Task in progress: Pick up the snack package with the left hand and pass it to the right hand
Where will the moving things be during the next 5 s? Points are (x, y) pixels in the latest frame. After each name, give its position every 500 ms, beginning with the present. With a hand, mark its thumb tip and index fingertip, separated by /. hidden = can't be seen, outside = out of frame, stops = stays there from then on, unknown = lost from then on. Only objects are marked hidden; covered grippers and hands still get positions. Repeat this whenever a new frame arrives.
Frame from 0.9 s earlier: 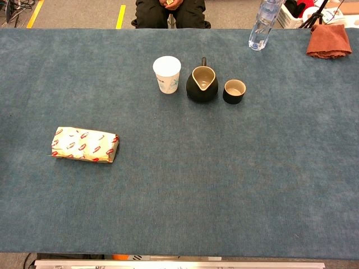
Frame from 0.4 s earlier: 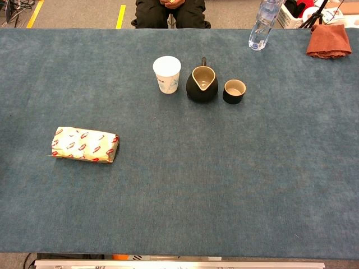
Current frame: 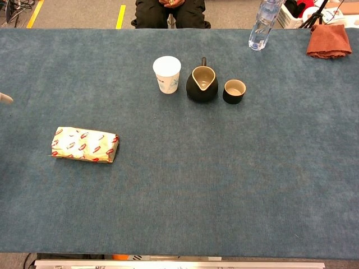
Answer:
gold and red snack package: (85, 145) (85, 145) (85, 145) (88, 147) (90, 145) (94, 134) (105, 112) (125, 96) (145, 93) (157, 92) (165, 91)
left robot hand: (0, 157)/(12, 101) (29, 165)/(48, 112) (48, 166)/(66, 123) (60, 163)/(75, 129) (69, 157)/(78, 127) (77, 146)/(81, 119) (90, 129)/(89, 101) (109, 118)/(105, 86) (127, 119)/(124, 85) (136, 120)/(133, 85) (139, 120)/(138, 84)
right robot hand: outside outside outside outside outside outside outside (291, 94)/(265, 49) (232, 103)/(195, 55) (199, 107)/(162, 66) (190, 98)/(165, 78)

